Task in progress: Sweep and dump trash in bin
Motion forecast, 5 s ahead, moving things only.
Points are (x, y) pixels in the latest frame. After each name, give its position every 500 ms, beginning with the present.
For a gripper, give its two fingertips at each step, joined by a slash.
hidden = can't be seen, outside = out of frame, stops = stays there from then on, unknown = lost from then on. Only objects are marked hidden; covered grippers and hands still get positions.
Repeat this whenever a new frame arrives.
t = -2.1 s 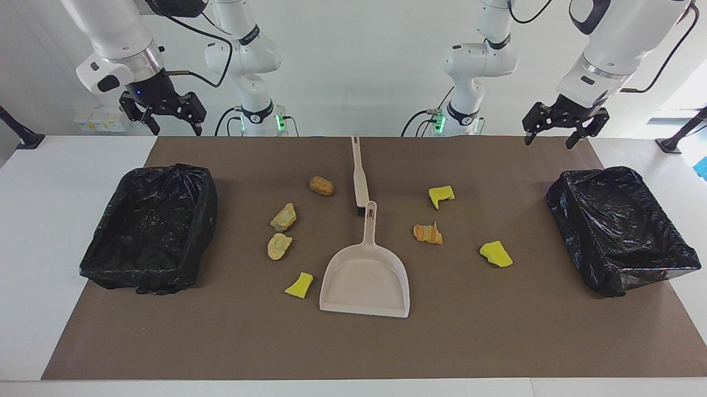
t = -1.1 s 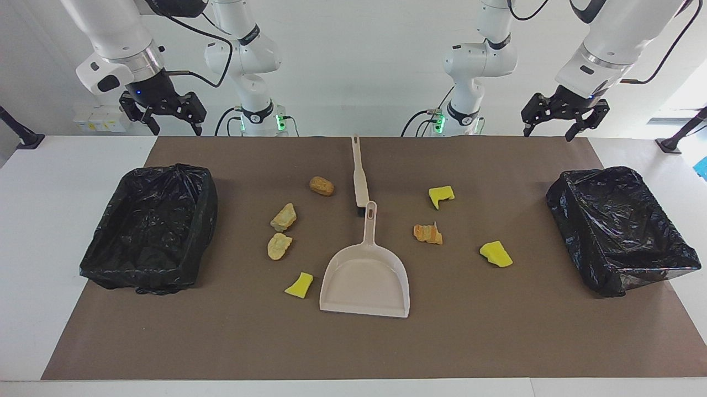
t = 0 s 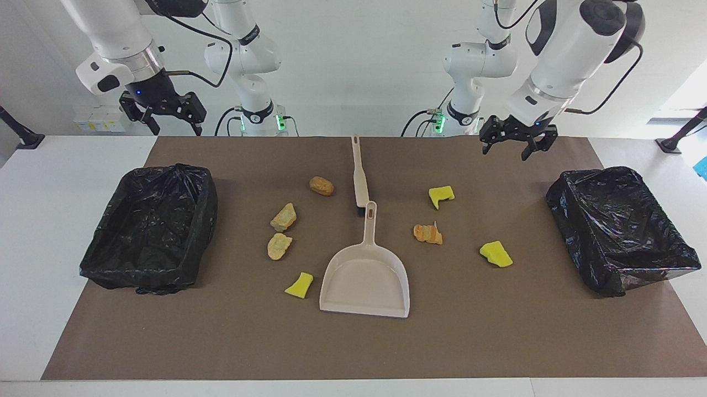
beige hand brush: (360, 179) (360, 179) (360, 179) (360, 179) (360, 179) (360, 179) (360, 179) (360, 179) (360, 180) (367, 174) (403, 173)
robot's left gripper: (486, 152)/(522, 158) (429, 170)/(462, 173) (374, 164)/(404, 169) (350, 153)/(377, 158) (346, 155)/(371, 159) (346, 162)/(367, 165) (346, 162)/(367, 165) (348, 160)/(367, 163) (353, 160)/(364, 162) (363, 154)/(370, 154) (394, 152)/(402, 151)
robot's right gripper: (159, 132)/(198, 133) (159, 132)/(198, 133) (158, 132)/(196, 133) (173, 132)/(211, 134) (198, 143)/(235, 144) (219, 159)/(256, 162) (217, 160)/(253, 162) (212, 161)/(249, 162) (218, 160)/(255, 162) (226, 159)/(262, 160) (253, 167)/(289, 171)

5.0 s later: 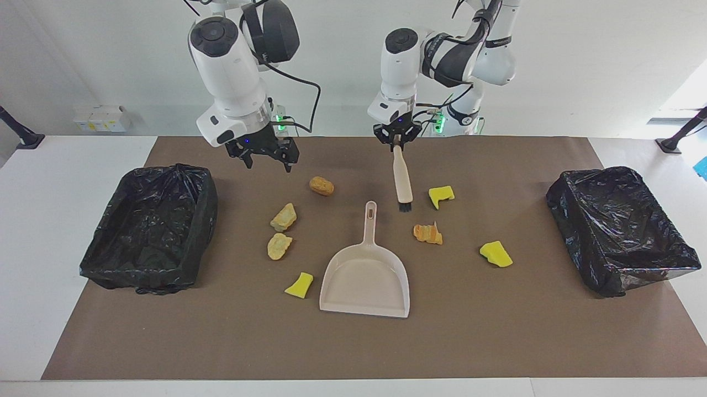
beige hand brush: (401, 172) (456, 202) (519, 234) (542, 251) (503, 246) (470, 230) (476, 216) (489, 204) (475, 197) (461, 210) (435, 209)
beige dustpan: (366, 273) (366, 273) (366, 273) (366, 273) (365, 273) (365, 270) (371, 253) (361, 212) (350, 204) (360, 207) (362, 210)
yellow sponge chunk: (496, 254) (496, 254) (496, 254) (496, 254) (481, 245) (456, 227) (447, 223) (447, 223) (447, 223) (443, 223) (433, 224)
orange croissant piece: (428, 234) (428, 234) (428, 234) (428, 234) (428, 234) (428, 234) (428, 234) (428, 234) (428, 234) (425, 234) (404, 234)
robot's left gripper: (393, 151)/(401, 150) (442, 176)/(450, 175) (507, 207)/(516, 207) (540, 227)/(549, 229) (507, 222)/(515, 225) (470, 205)/(477, 208) (471, 191)/(480, 191) (476, 180)/(483, 178) (459, 175)/(466, 173) (451, 188)/(459, 188) (434, 187)/(442, 189)
robot's right gripper: (252, 166)/(288, 170) (303, 195)/(337, 202) (339, 213)/(371, 218) (356, 220)/(387, 223) (355, 222)/(382, 225) (363, 226)/(373, 227) (343, 206)/(353, 203) (315, 188)/(321, 180) (309, 196)/(310, 187) (321, 198)/(323, 190) (322, 198)/(324, 189)

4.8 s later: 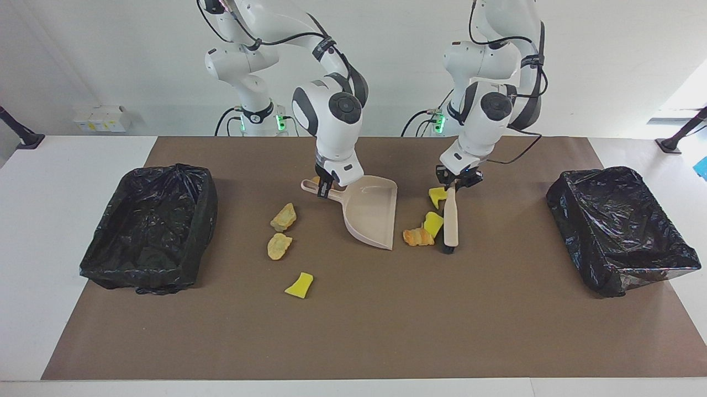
beige hand brush: (451, 214) (403, 199) (402, 187) (421, 175) (442, 167) (432, 181) (398, 191) (395, 194) (401, 193) (390, 188) (393, 176)
notched yellow sponge piece: (440, 196) (435, 195) (434, 195) (434, 195) (434, 195) (432, 198) (393, 205) (388, 208) (389, 213) (384, 209) (384, 206)
yellow sponge chunk: (433, 224) hidden (383, 205) (385, 207) (389, 207) (388, 206) (372, 208) (367, 207) stops
orange croissant piece: (418, 236) (377, 231) (369, 228) stops
robot's left gripper: (445, 190)/(453, 191) (405, 176)/(412, 179) (385, 162)/(393, 164) (410, 151)/(417, 150) (422, 149)/(428, 146) (416, 167)/(422, 164) (386, 173)/(393, 173) (378, 172)/(385, 172) (389, 173)/(396, 172) (377, 167)/(385, 166) (380, 154)/(388, 153)

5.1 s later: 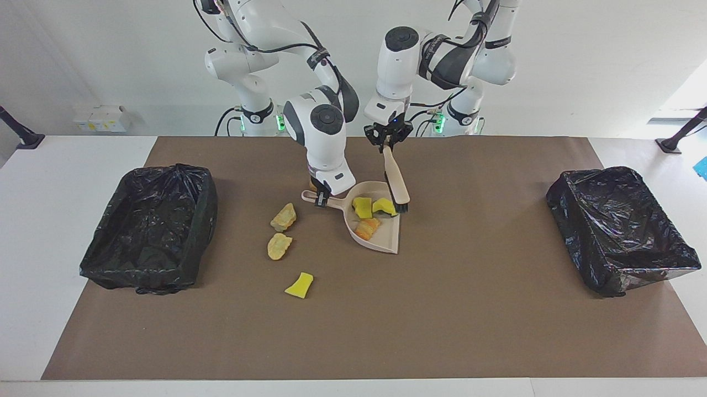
beige hand brush: (394, 174) (422, 180) (459, 196) (452, 196) (400, 181) (386, 177) (379, 176) stops
beige dustpan: (365, 213) (353, 220) (303, 219) (209, 206) (127, 189) (99, 194) (88, 199) (83, 198) (80, 202) (82, 194) (138, 181)
notched yellow sponge piece: (384, 206) (374, 213) (326, 210) (235, 198) (155, 183) (132, 190) (141, 202) (153, 211) (151, 214) (151, 214) hidden
yellow sponge chunk: (362, 207) (350, 211) (300, 209) (209, 195) (128, 179) (103, 184) (107, 194) (116, 197) (125, 210) (129, 227) (126, 229)
orange croissant piece: (368, 228) (352, 234) (299, 233) (201, 222) (118, 203) (94, 208) (120, 220) (155, 229) stops
robot's left gripper: (381, 152)/(389, 151) (406, 157)/(414, 155) (445, 171)/(453, 170) (439, 172)/(447, 171) (387, 161)/(394, 160) (370, 154)/(377, 153) (368, 159)/(386, 157) (390, 175)/(416, 171) (435, 193)/(465, 190) (486, 181)/(520, 183) (521, 168)/(557, 170)
robot's right gripper: (323, 207)/(325, 198) (307, 209)/(310, 200) (249, 204)/(254, 195) (149, 185)/(158, 176) (64, 162)/(74, 154) (21, 165)/(31, 157) (20, 176)/(27, 166) (11, 178)/(16, 167) (11, 183)/(13, 171) (19, 172)/(22, 160) (70, 122)/(82, 114)

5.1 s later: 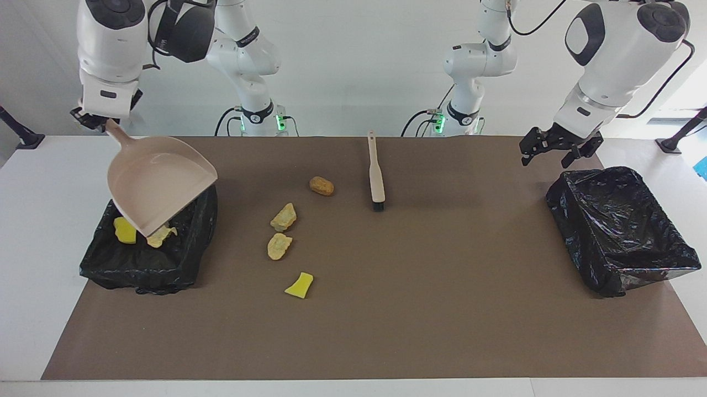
beige hand brush: (376, 175) (376, 175) (376, 175) (376, 175) hidden hidden (376, 175) (376, 175) (376, 175) (375, 175) (351, 170)
beige dustpan: (157, 178) (226, 203) (291, 231) (352, 263) (378, 290) (387, 288) stops
robot's left gripper: (527, 162)/(564, 163) (531, 160)/(568, 161) (531, 160)/(568, 161) (536, 160)/(573, 161) (535, 162)/(572, 163) (532, 161)/(570, 162) (524, 158)/(563, 161) (513, 175)/(551, 178) (480, 207)/(518, 213) (437, 233)/(473, 241) (394, 236)/(428, 244)
robot's right gripper: (104, 129)/(117, 123) (222, 145)/(234, 144) (290, 179)/(301, 180) (350, 208)/(361, 208) (373, 240)/(384, 240) (375, 226)/(400, 225) (358, 180)/(390, 179) (363, 147)/(391, 146) (359, 150)/(385, 149) (369, 153)/(377, 152) (358, 147)/(365, 147)

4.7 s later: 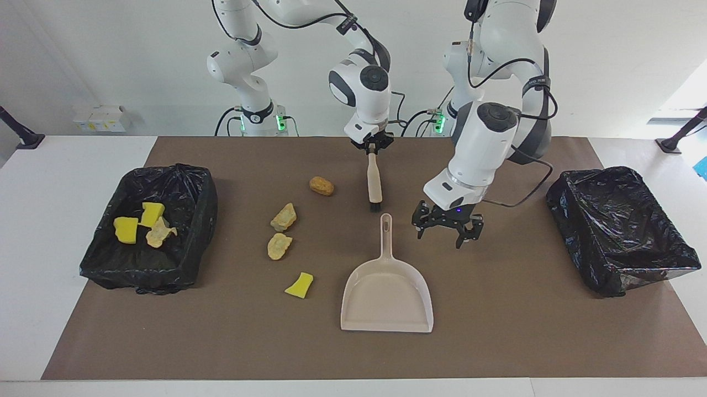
beige hand brush: (373, 175) (338, 167) (287, 190) (261, 216) (280, 219) (288, 204) (292, 165) (309, 176) (320, 190) (336, 199) (353, 202)
beige dustpan: (387, 288) (387, 288) (387, 288) (387, 288) (387, 289) (402, 298) (414, 281) (418, 249) (404, 229) (393, 220) (387, 220)
brown bread roll: (321, 185) (321, 185) (321, 185) (321, 185) (321, 185) (321, 185) (322, 185) (328, 187) (339, 192) (349, 192) (349, 196)
pale bread chunk: (284, 217) (284, 217) (284, 217) (284, 217) (299, 213) (311, 209) (312, 208) (312, 209) (327, 219) (347, 228) (365, 234)
pale oval bread piece: (279, 246) (279, 246) (279, 246) (279, 246) (298, 238) (310, 233) (310, 233) (310, 233) (312, 238) stops
robot's left gripper: (421, 237)/(457, 245) (387, 236)/(420, 244) (366, 236)/(397, 242) (368, 237)/(394, 241) (377, 239)/(388, 240) (401, 245)/(412, 247) (445, 233)/(454, 240) (465, 223)/(470, 232) (452, 218)/(453, 227) (440, 208)/(441, 216) (433, 210)/(434, 218)
robot's right gripper: (368, 153)/(375, 153) (343, 141)/(350, 141) (274, 157)/(282, 157) (241, 195)/(249, 194) (273, 191)/(281, 190) (288, 177)/(296, 178) (296, 135)/(304, 137) (318, 150)/(325, 152) (324, 166)/(332, 167) (334, 176)/(342, 176) (354, 176)/(361, 175)

